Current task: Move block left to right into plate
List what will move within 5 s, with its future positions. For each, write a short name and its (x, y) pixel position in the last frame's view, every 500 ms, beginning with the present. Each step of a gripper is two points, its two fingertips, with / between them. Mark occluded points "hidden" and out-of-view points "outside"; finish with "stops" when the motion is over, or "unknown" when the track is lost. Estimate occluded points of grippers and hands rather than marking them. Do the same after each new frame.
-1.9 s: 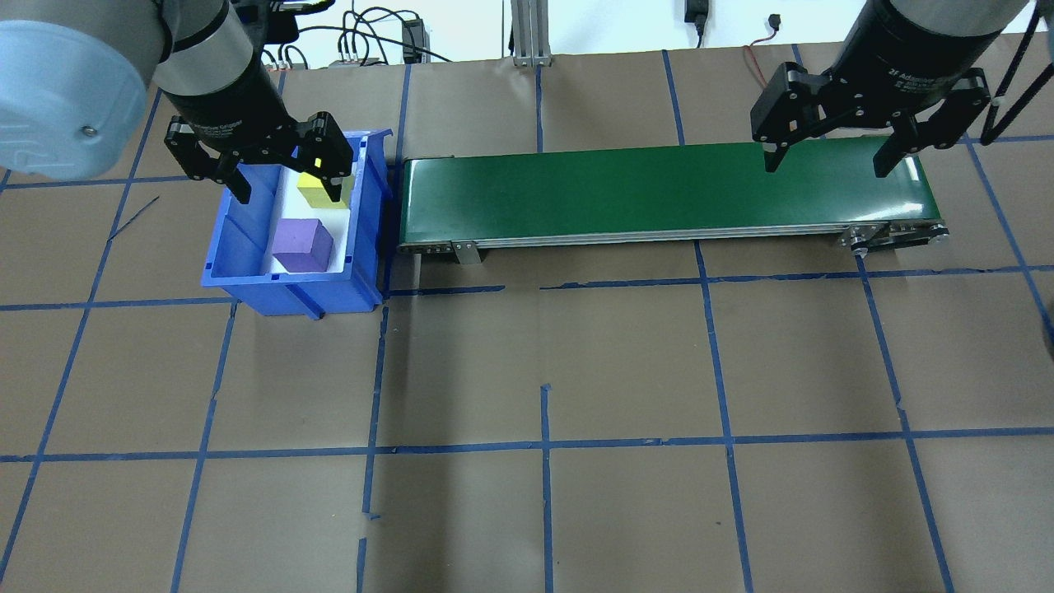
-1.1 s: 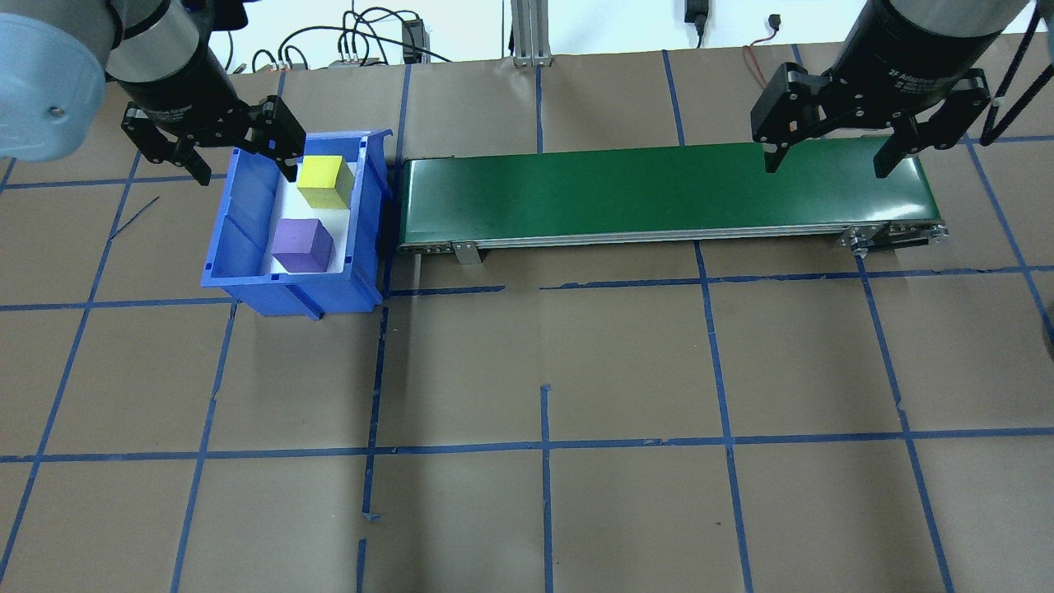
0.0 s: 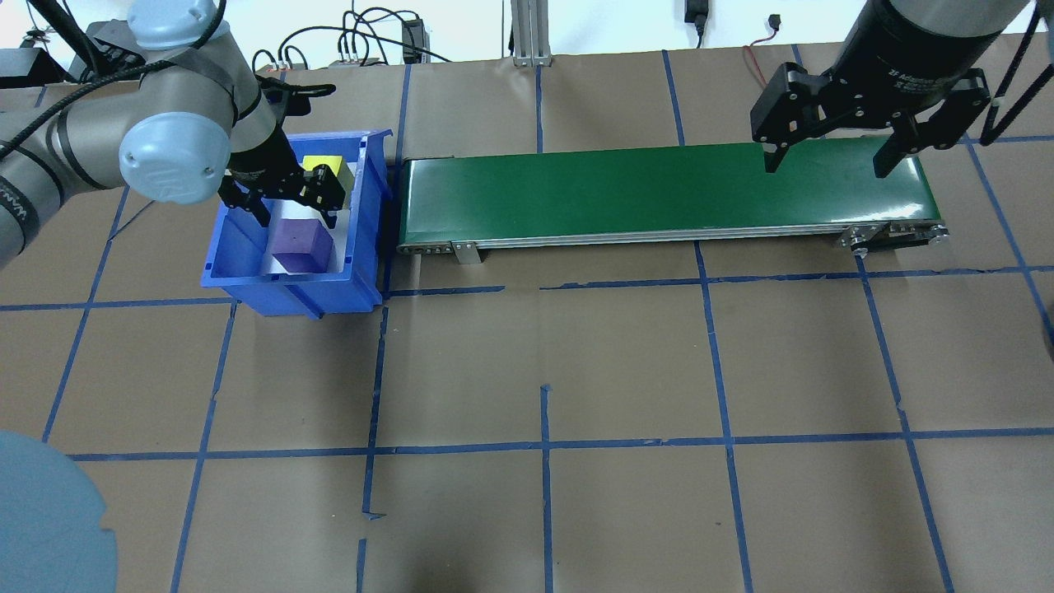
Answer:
purple block: (301, 245) (301, 245) (301, 245) (305, 241) (296, 187) (330, 144) (408, 167) (462, 183) (476, 183) (497, 182) (518, 180)
robot's left gripper: (268, 220)/(330, 222) (263, 230)/(323, 232) (271, 239)/(323, 240) (298, 247)/(314, 247) (273, 185)/(291, 186) (323, 132)/(344, 130) (424, 163)/(444, 161) (427, 181)/(486, 174) (416, 157)/(478, 150) (316, 127)/(384, 122) (263, 143)/(324, 142)

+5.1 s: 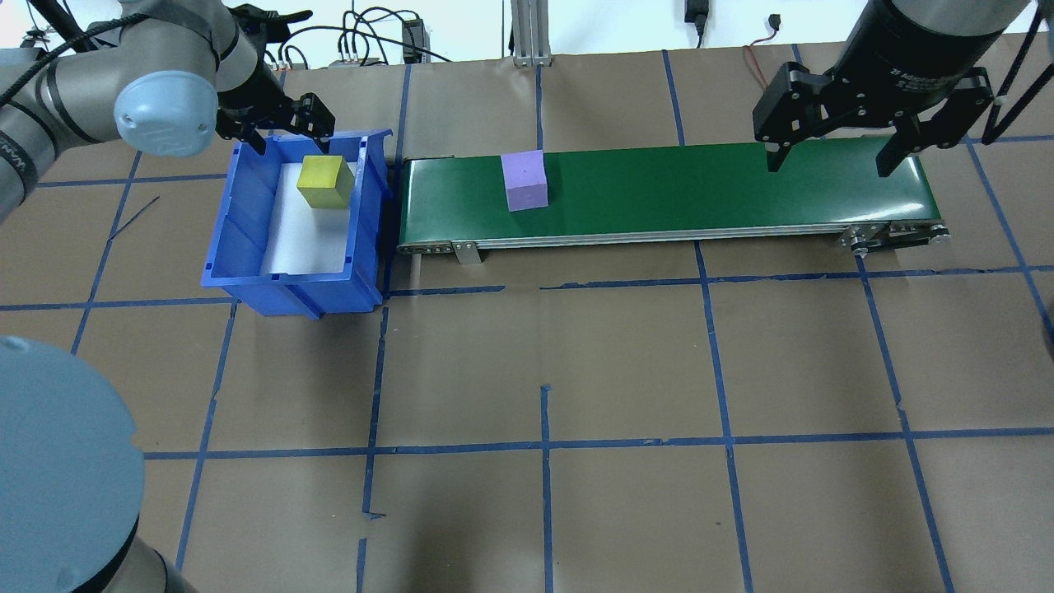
purple block: (524, 180) (548, 180) (568, 179) (591, 177) (614, 176) (636, 175) (659, 174) (681, 172) (702, 171) (724, 171) (748, 170)
yellow block: (324, 181) (324, 181) (321, 175) (322, 134) (364, 129) (422, 157) (452, 175) (476, 177) (498, 176) (519, 176) (542, 175)
robot's left gripper: (265, 148)/(325, 148) (288, 177)/(342, 176) (315, 187)/(333, 186) (304, 136)/(323, 136) (383, 111)/(404, 110) (414, 160)/(461, 156) (410, 168)/(468, 161) (367, 136)/(434, 130) (263, 169)/(344, 157) (244, 211)/(329, 198) (241, 216)/(326, 203)
robot's right gripper: (775, 163)/(878, 168) (775, 163)/(878, 168) (775, 163)/(878, 168) (774, 162)/(877, 168) (774, 162)/(877, 167) (776, 162)/(879, 167) (783, 160)/(886, 165) (877, 132)/(971, 141) (875, 125)/(947, 132) (839, 136)/(893, 140) (814, 138)/(863, 140)

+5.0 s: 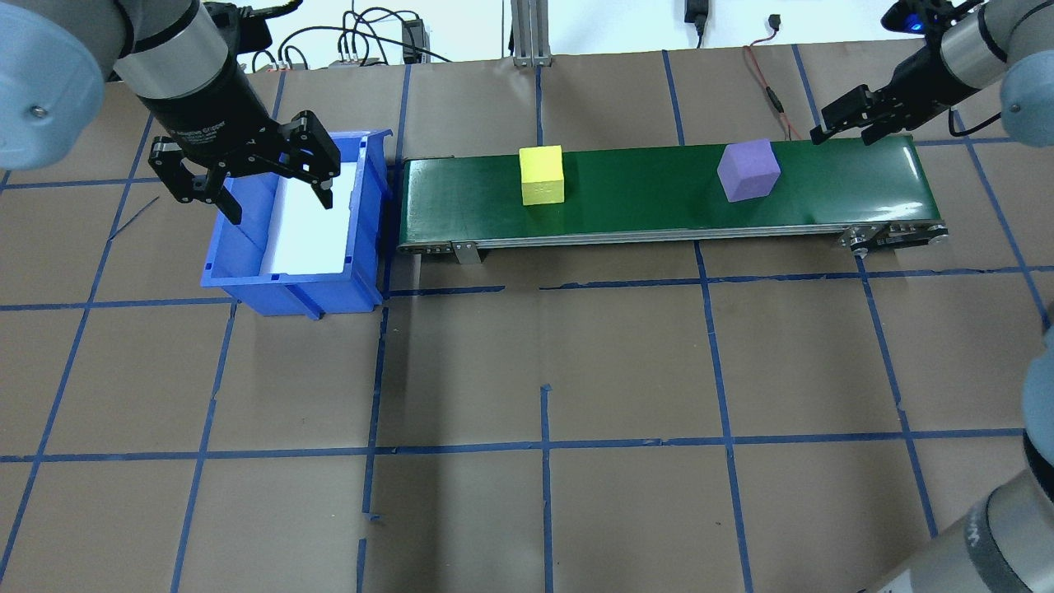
purple block: (748, 170) (770, 170) (794, 168) (816, 168) (836, 168) (916, 162) (978, 158) hidden hidden hidden hidden
yellow block: (542, 175) (563, 173) (586, 173) (609, 171) (631, 171) (654, 170) (675, 169) (697, 168) (720, 166) (742, 166) (765, 165)
robot's right gripper: (815, 138)/(863, 140) (803, 140)/(849, 146) (799, 143)/(845, 152) (800, 154)/(846, 162) (819, 167)/(833, 169) (893, 156)/(906, 156) outside outside outside outside (1021, 185)/outside

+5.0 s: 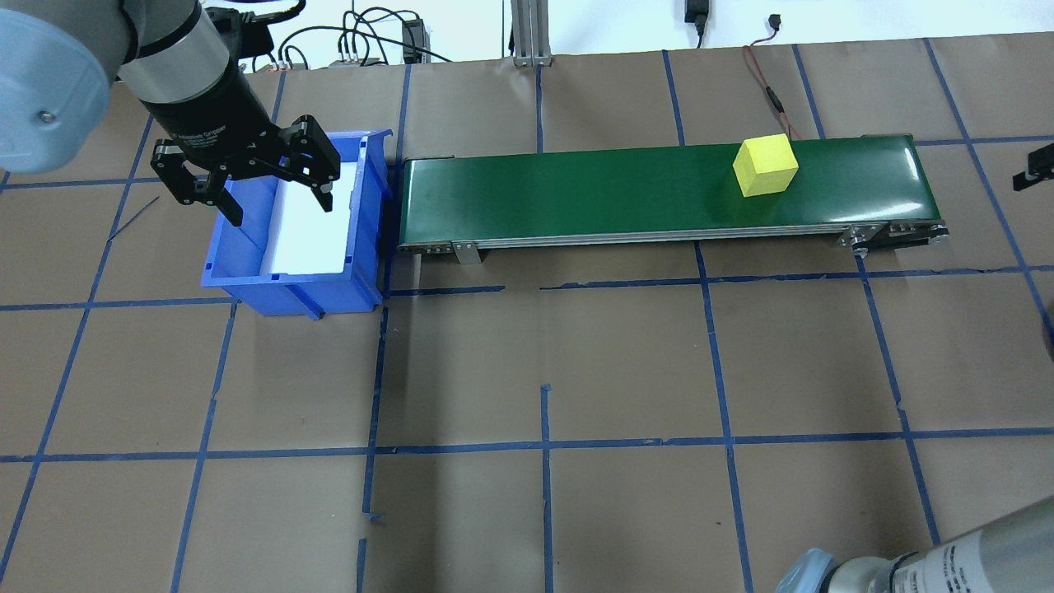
yellow block: (764, 165) (788, 163) (810, 163) (834, 161) (860, 166) (937, 173) (1047, 257) hidden hidden hidden hidden
robot's right gripper: (1024, 187)/outside (920, 131)/(972, 155) (857, 123)/(904, 149) (826, 128)/(873, 144) (842, 163)/(854, 164) (922, 173)/(937, 172) outside outside outside outside outside

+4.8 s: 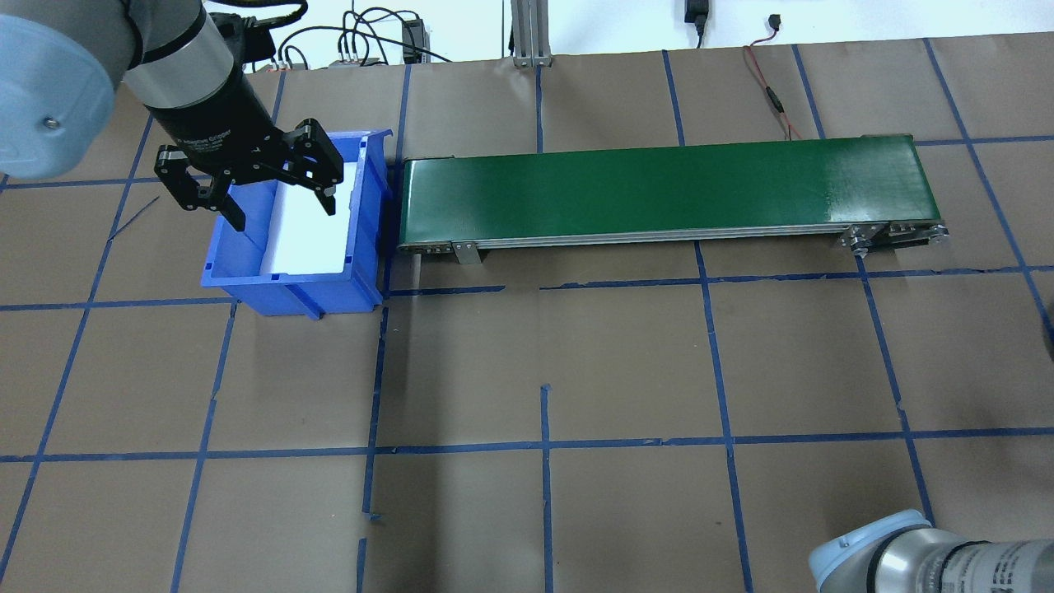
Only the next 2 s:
robot's right gripper: outside outside outside (809, 170)/(913, 171) (763, 168)/(861, 167)

